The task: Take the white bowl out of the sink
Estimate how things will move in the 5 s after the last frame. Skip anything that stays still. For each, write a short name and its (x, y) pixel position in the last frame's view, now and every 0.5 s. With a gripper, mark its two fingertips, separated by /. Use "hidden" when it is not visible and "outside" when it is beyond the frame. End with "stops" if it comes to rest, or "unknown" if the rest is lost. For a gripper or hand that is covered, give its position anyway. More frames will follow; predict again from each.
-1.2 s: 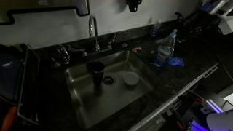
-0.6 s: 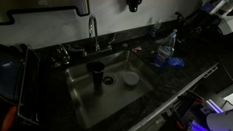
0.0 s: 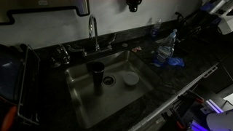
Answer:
gripper: (185, 39)/(176, 43) (170, 33)/(161, 37) (154, 43)/(146, 47) (136, 56)/(131, 64) (133, 64)/(130, 73) (134, 67)/(132, 77) (130, 71)/(129, 81) (131, 76)/(130, 86) (130, 78)/(129, 88) (129, 80)/(128, 90) (129, 83)/(128, 88)

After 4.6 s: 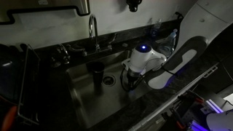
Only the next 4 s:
white bowl: (131, 79) (131, 79) (125, 71) (120, 56) (130, 45) (140, 40) (144, 43) stops
gripper: (128, 81)/(128, 90) (129, 84)/(129, 87) (124, 77)/(124, 78) (118, 61)/(118, 61) (126, 49)/(126, 50) (138, 44)/(138, 45) (142, 48)/(142, 49) (142, 47)/(141, 51) (142, 39)/(140, 47)

